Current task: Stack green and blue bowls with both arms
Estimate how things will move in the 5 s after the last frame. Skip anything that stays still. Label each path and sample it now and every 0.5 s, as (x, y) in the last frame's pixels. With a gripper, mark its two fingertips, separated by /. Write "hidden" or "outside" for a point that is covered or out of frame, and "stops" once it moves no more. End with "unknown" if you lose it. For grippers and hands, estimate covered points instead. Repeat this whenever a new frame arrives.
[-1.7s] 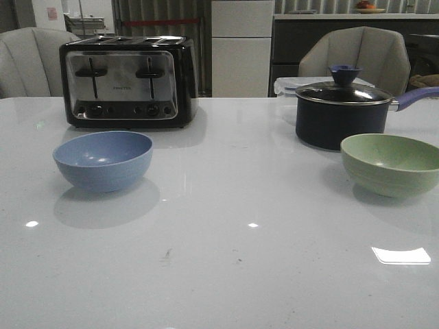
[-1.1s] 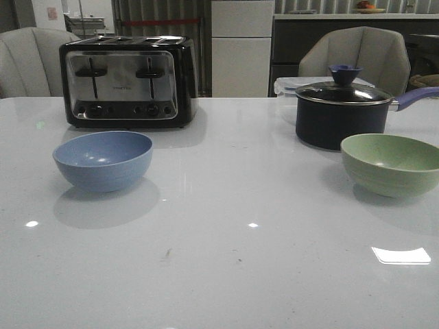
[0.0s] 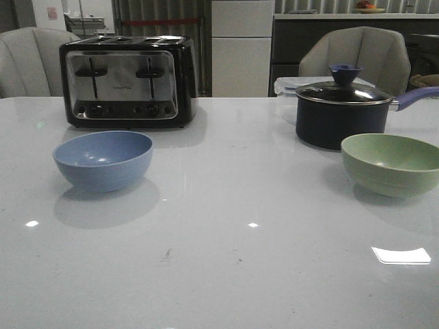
green bowl: (393, 165) (393, 165) (393, 165) (393, 165) (393, 165) (396, 163) (332, 112) (224, 187) (221, 222) stops
robot's right gripper: outside outside outside outside (421, 162)/outside (429, 163)/outside (353, 106)/(366, 106) (255, 170)/(267, 166) (251, 207)/(267, 201) (258, 115)/(286, 108) (391, 36)/(421, 28)

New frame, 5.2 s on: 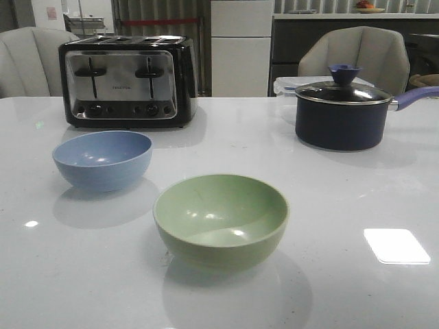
blue bowl: (103, 161) (103, 161) (103, 161) (106, 121) (109, 81) (134, 53) (206, 121) (224, 185) (227, 201) (228, 205) (228, 206)
robot's left gripper: outside outside (34, 144)/(76, 144) (58, 164)/(79, 164) (57, 137)/(66, 137) (95, 42)/(103, 41) (172, 113)/(180, 113) (193, 164)/(201, 166) (193, 181)/(201, 183) (178, 143)/(204, 151) (55, 32)/(86, 39)

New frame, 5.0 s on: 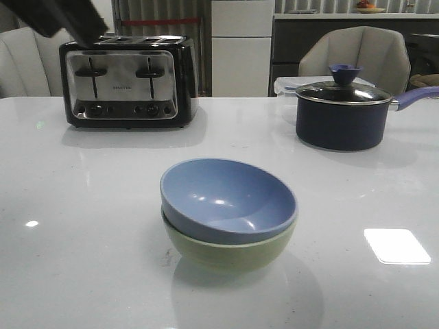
robot's left gripper: (42, 27)/(72, 33) outside outside outside outside outside outside outside stops

